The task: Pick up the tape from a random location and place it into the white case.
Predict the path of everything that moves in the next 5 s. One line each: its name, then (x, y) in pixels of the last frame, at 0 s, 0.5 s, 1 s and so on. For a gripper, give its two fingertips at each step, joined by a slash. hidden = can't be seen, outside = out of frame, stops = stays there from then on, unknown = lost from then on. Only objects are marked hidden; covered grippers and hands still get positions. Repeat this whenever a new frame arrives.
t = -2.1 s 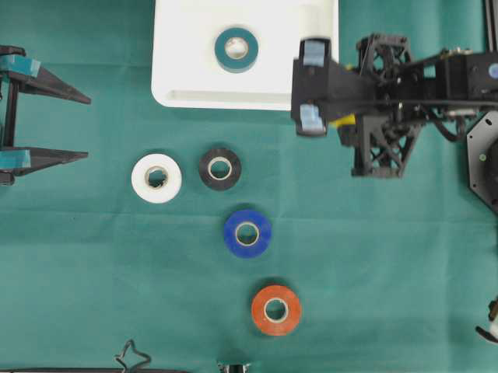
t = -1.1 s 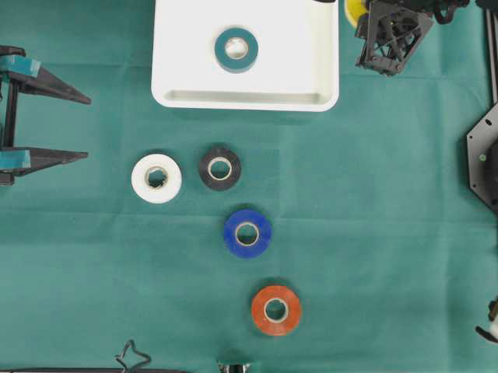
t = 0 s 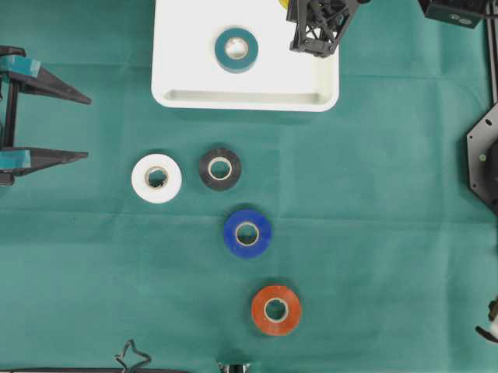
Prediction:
yellow tape roll: (301, 0) (299, 7) (297, 14) (294, 29) (293, 44) stops
robot's right gripper: (290, 15)/outside (291, 15)/outside (289, 22)/(295, 1) (279, 57)/(284, 39) (279, 70)/(285, 53) (283, 71)/(289, 54) (276, 79)/(292, 34) (295, 41)/outside (305, 33)/outside (283, 116)/(294, 58) (306, 116)/(317, 56)

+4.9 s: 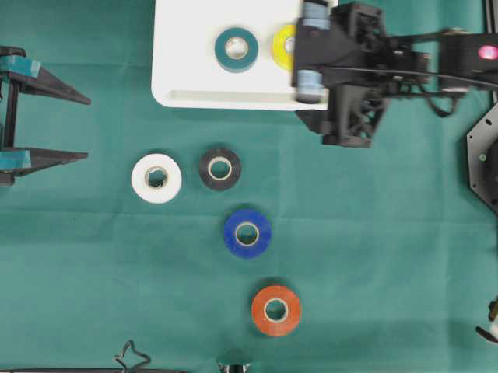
robot's left gripper: (92, 99)/(86, 161) (92, 99)/(86, 161) (92, 99)/(86, 161) (92, 100)/(86, 161) (92, 127)/(78, 188) (80, 184)/(50, 244) (85, 188)/(55, 248) (136, 208)/(107, 268) (228, 242)/(202, 306) (306, 274)/(280, 342) (318, 282)/(294, 347)
robot's right gripper: (294, 117)/(304, 57) (359, 119)/(369, 59) (370, 137)/(375, 81) stops

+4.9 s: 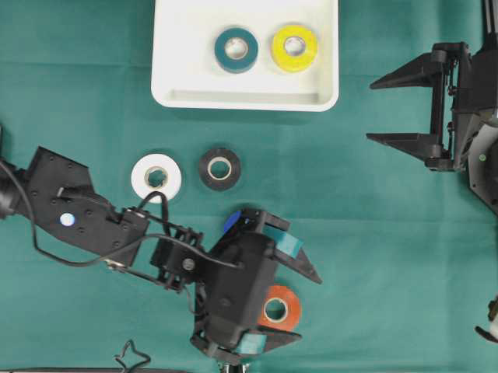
robot's left gripper: (318, 280)/(293, 347) (318, 282)/(294, 344) (317, 280)/(292, 343) (317, 280)/(292, 343) (314, 280)/(290, 340) (300, 266)/(280, 319) (296, 263)/(277, 311) (294, 264)/(275, 311) (292, 268)/(276, 308) (284, 285)/(280, 296) (283, 285)/(279, 296)

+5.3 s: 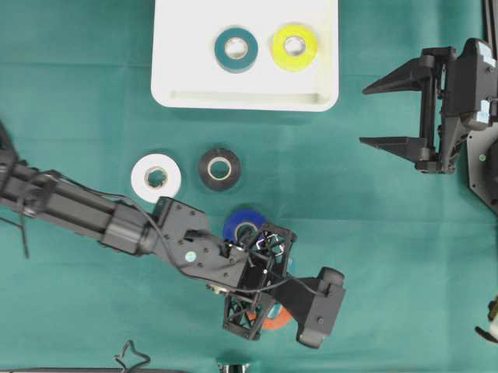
orange tape roll: (270, 305) (271, 320) (272, 331) (272, 337) (269, 338) (269, 334) (272, 318) (282, 242) (280, 135) (254, 95) (228, 56)
robot's left gripper: (282, 286)/(277, 298) (288, 300)/(282, 314) (291, 302)/(285, 317) (289, 303)/(282, 320) (289, 303)/(281, 320) (289, 303)/(281, 319) (287, 292)/(280, 308) (293, 205)/(289, 221) (282, 81)/(282, 97) (253, 13)/(256, 28) (231, 16)/(234, 30)

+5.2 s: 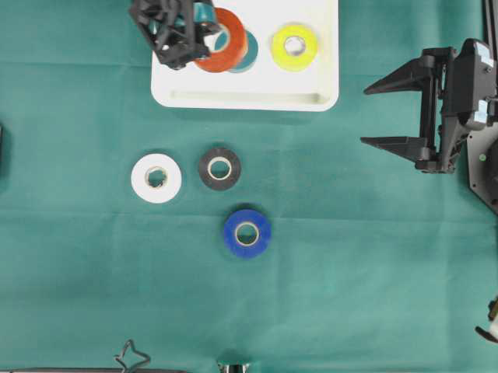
orange tape roll: (218, 40) (201, 40) (199, 40) (202, 56) (197, 61) (195, 63) (197, 65) (198, 74) stops
robot's left gripper: (209, 14)/(212, 28) (194, 15)/(197, 29) (196, 15)/(199, 29) (198, 44)/(201, 56) (189, 44)/(193, 54) (190, 44)/(194, 55) (191, 44)/(195, 55) (185, 27)/(201, 74) (185, 26)/(202, 74) (190, 17)/(206, 69) (196, 38)/(208, 91)

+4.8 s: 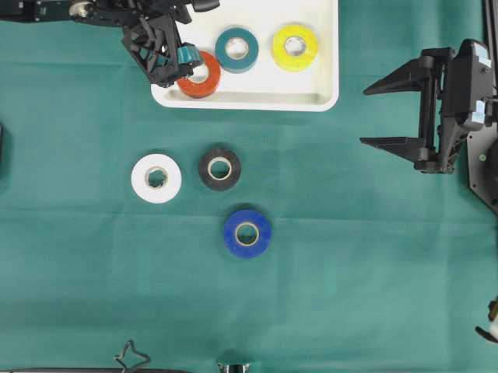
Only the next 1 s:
robot's left gripper: (189, 18)/(204, 70) (213, 91)/(216, 147) (217, 100)/(219, 157)

